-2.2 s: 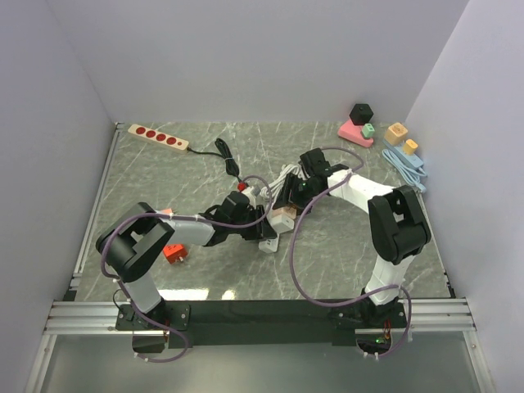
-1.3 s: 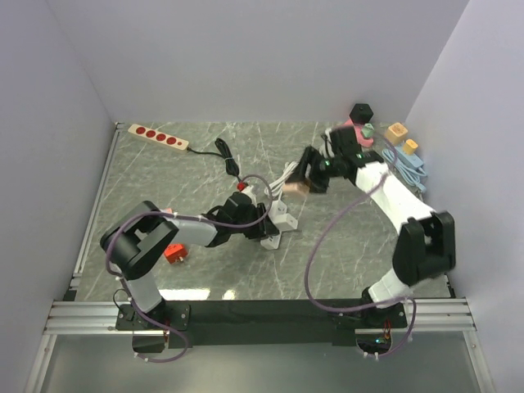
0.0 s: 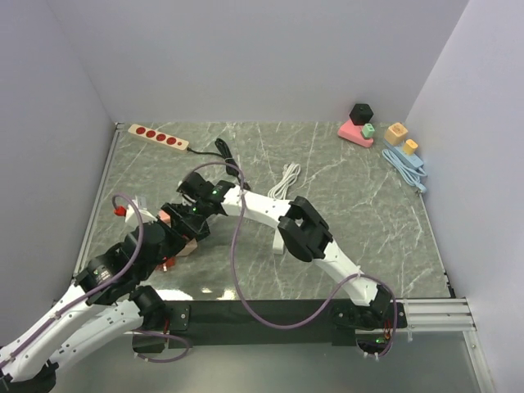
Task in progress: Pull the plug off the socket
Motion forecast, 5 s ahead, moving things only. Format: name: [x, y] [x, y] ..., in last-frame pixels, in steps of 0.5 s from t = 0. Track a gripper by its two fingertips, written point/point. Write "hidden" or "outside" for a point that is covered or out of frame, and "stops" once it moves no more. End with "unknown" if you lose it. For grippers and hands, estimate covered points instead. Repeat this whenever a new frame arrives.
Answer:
white power strip: [281, 229] [281, 229] [281, 229] [280, 230] [276, 233] [273, 235] [272, 235] [252, 218] [191, 139] [171, 152] [166, 158]
pale pink cube adapter: [187, 246] [197, 243] [197, 243] [197, 243] [197, 243] [197, 243] [197, 243] [197, 243] [197, 243] [197, 243] [194, 245]
white charger plug: hidden [296, 231] [295, 231] [294, 234] [291, 235] [288, 236] [291, 234] [309, 220] [308, 219] [283, 212] [238, 214]
robot's left gripper: [186, 234]/[204, 217] [216, 230]/[239, 220] [264, 208]/[289, 208] [278, 219]/[292, 222] [276, 222]/[283, 222] [275, 224]/[282, 224] [273, 225]/[280, 224] [254, 212]/[261, 211] [188, 127]/[193, 123] [166, 140]/[178, 122] [148, 146]/[166, 129]
robot's right gripper: [172, 245]/[189, 244] [237, 186]/[258, 194] [295, 213]/[318, 223] [308, 223]/[329, 236] [292, 227]/[310, 238] [278, 230]/[293, 243] [285, 230]/[296, 238] [303, 224]/[314, 231] [302, 221]/[313, 229] [295, 213]/[306, 220] [226, 218]/[239, 221]

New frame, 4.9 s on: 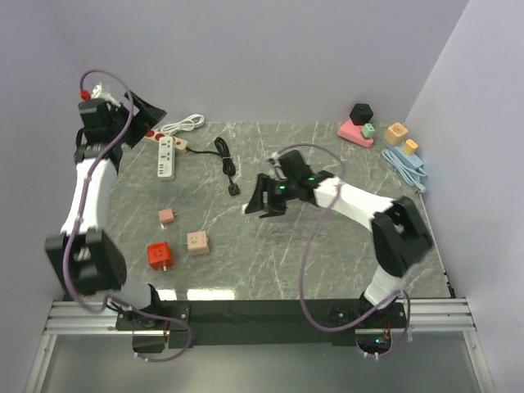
pale pink cube adapter: [197, 243] [183, 252] [176, 262] stops
white charger plug: [251, 209] [201, 229] [180, 245] [187, 246] stops
light blue power strip: [404, 153] [404, 153] [404, 153] [404, 153] [404, 153] [404, 153] [404, 153] [404, 153] [404, 153] [394, 156] [375, 186]
small yellow plug: [409, 147] [409, 147] [409, 147] [409, 147] [409, 147] hidden hidden [409, 147] hidden [395, 151] [381, 180]
tan cube adapter: [395, 133] [395, 133] [395, 133] [395, 133] [395, 133] [395, 133] [395, 133] [395, 133] [395, 133] [393, 135] [380, 162]
robot's left gripper: [148, 130]/[165, 113] [152, 177]/[170, 162] [156, 190]/[174, 174] [161, 189]/[178, 175] [205, 199]/[224, 189] [227, 200]/[246, 191] [232, 193]/[251, 184] [233, 195]/[251, 186] [230, 199]/[249, 189] [224, 195]/[244, 185] [214, 210]/[234, 200]
robot's right gripper: [246, 212]/[258, 216] [182, 237]/[196, 237] [171, 251]/[192, 251] [230, 193]/[251, 196] [340, 153]/[361, 168] [397, 154]/[410, 175] [401, 160]/[409, 180] [400, 164]/[399, 184] [400, 162]/[395, 177] [376, 176]/[376, 177] [340, 227]/[341, 229]

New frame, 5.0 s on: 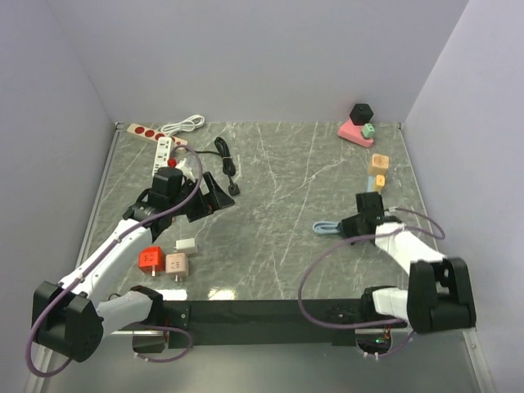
light blue power strip: [373, 188] [357, 202] [311, 205] [296, 215] [296, 215] [295, 214] [294, 214] [289, 217] [277, 214] stops
small yellow plug: [380, 183] [363, 198] [314, 200] hidden [301, 210] [300, 210] [299, 210] [296, 215] [288, 214] [291, 214] [304, 212]
tan cube adapter: [379, 165] [368, 180] [326, 186] [309, 192] [309, 192] hidden hidden [298, 193] [289, 191] stops
robot's left gripper: [213, 211]/[233, 201] [215, 216]/[235, 206] [216, 216]/[236, 207] [226, 213]/[246, 205] [254, 212]/[274, 208] [247, 214]/[268, 210] [245, 217]/[265, 213] [254, 225]/[274, 224] [264, 228]/[284, 228] [275, 226]/[281, 226] [273, 222]/[283, 221]
robot's right gripper: [339, 230]/[339, 232] [313, 254]/[315, 255] [272, 258]/[274, 259] [261, 255]/[287, 253] [299, 191]/[324, 199] [295, 203]/[315, 209] [295, 214]/[301, 216] [289, 217]/[296, 220] [279, 214]/[285, 217] [286, 215]/[292, 218] [300, 212]/[305, 215]

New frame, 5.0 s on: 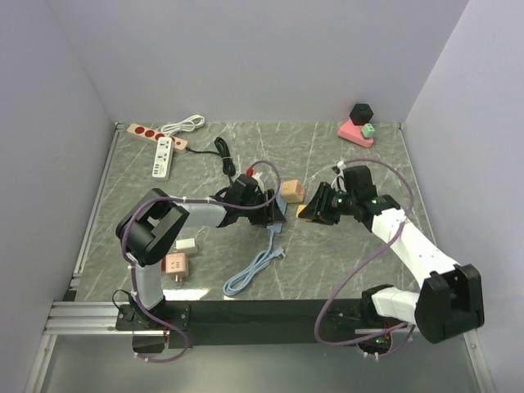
white charger plug: [187, 246] [187, 246] [183, 246] [172, 246] [167, 246] hidden hidden hidden hidden [167, 246] [167, 246]
light blue power strip: [278, 211] [280, 211] [280, 210] [280, 210] [280, 210] [281, 210] [282, 211] [281, 215] [278, 216] [268, 209] [219, 147]
small yellow plug: [305, 212] [273, 239] [217, 242] [199, 247] [191, 249] stops
tan cube adapter: [292, 191] [297, 194] [298, 196] [298, 196] hidden [299, 196] [302, 197] [301, 201] [300, 201] [312, 198] [315, 204]
robot's left gripper: [272, 222]/[284, 220] [233, 197]/[256, 189] [180, 203]/[202, 188] [176, 201]/[197, 185] [216, 205]/[239, 197] [260, 208]/[284, 210] [284, 211]/[289, 212] [283, 216]/[289, 216] [280, 218]/[286, 218] [270, 214]/[276, 213] [227, 162]/[233, 159]
robot's right gripper: [300, 215]/[305, 218] [273, 245]/[279, 246] [196, 249]/[203, 249] [183, 253]/[204, 252] [258, 205]/[281, 210] [307, 197]/[327, 211] [303, 192]/[320, 206] [298, 197]/[314, 212] [289, 198]/[299, 208] [308, 196]/[316, 205] [310, 204]/[320, 212]

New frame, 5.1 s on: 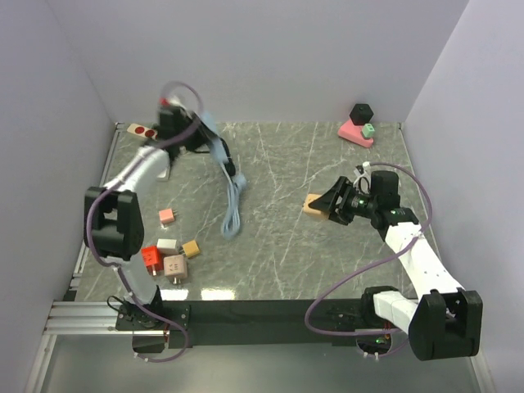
white power strip: [163, 157] [158, 161] [148, 160] stops
light blue power strip: [211, 138] [167, 131] stops
small yellow plug: [191, 249] [191, 249] [191, 250] [194, 259] stops
tan cube adapter: [315, 205] [291, 213] [231, 217] [197, 235] [196, 243] stops
pink triangular socket: [355, 133] [355, 133] [355, 133] [355, 133] [355, 133] [355, 133] [355, 133] [355, 133] [355, 132] [337, 160] [278, 212]
small green plug: [368, 130] [368, 130] [368, 130] [368, 130] [368, 130] hidden hidden hidden hidden [346, 155] [286, 196]
black cube adapter: [361, 114] [361, 114] [361, 114] [361, 114] [361, 114] [361, 114] [361, 114] [361, 114] [360, 113] [335, 140] [262, 195]
robot's left gripper: [212, 140]/[217, 137] [166, 133]/[169, 128] [150, 130]/[160, 110] [152, 162]/[166, 145] [157, 171]/[172, 155] [200, 188]/[216, 177] [207, 194]/[225, 182] [208, 187]/[226, 173] [207, 190]/[225, 175] [208, 195]/[226, 182] [211, 214]/[229, 203]
robot's right gripper: [310, 204]/[320, 213] [285, 214]/[296, 219] [218, 218]/[232, 220] [179, 241]/[195, 239] [241, 199]/[262, 202] [344, 140]/[360, 159] [350, 131]/[353, 154] [353, 127]/[350, 148] [350, 132]/[349, 137] [338, 160]/[338, 168] [280, 215]/[286, 221]

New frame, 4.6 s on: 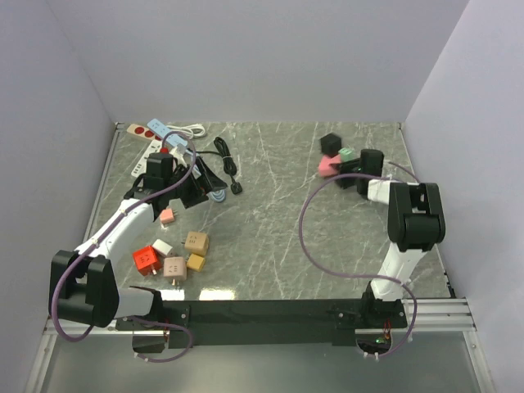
pink triangular socket: [334, 164] [278, 214] [282, 229] [283, 233] [283, 233] [278, 231] [269, 228] [261, 229] [258, 224] [247, 210] [217, 192]
small green plug: [346, 155] [287, 198] [294, 213] [296, 216] [296, 216] [292, 217] [284, 218] [278, 222] [295, 210] [304, 212] [264, 242]
black cube adapter: [331, 144] [263, 198] [268, 214] [269, 218] [269, 218] [266, 214] [260, 207] [256, 205] [258, 200] [250, 187] [216, 166]
robot's left gripper: [208, 197]/[226, 185] [212, 216]/[230, 206] [216, 218]/[233, 208] [219, 218]/[237, 208] [218, 215]/[236, 205] [221, 216]/[239, 206] [247, 234]/[266, 227] [244, 239]/[264, 231] [259, 227]/[265, 225] [255, 221]/[262, 218] [204, 174]/[211, 170]
robot's right gripper: [330, 166]/[331, 174] [279, 218]/[284, 224] [296, 234]/[314, 242] [301, 211]/[321, 213] [288, 214]/[308, 211] [288, 218]/[300, 216] [277, 217]/[289, 220] [268, 221]/[278, 227] [272, 218]/[282, 224] [307, 198]/[316, 205] [256, 239]/[265, 244]

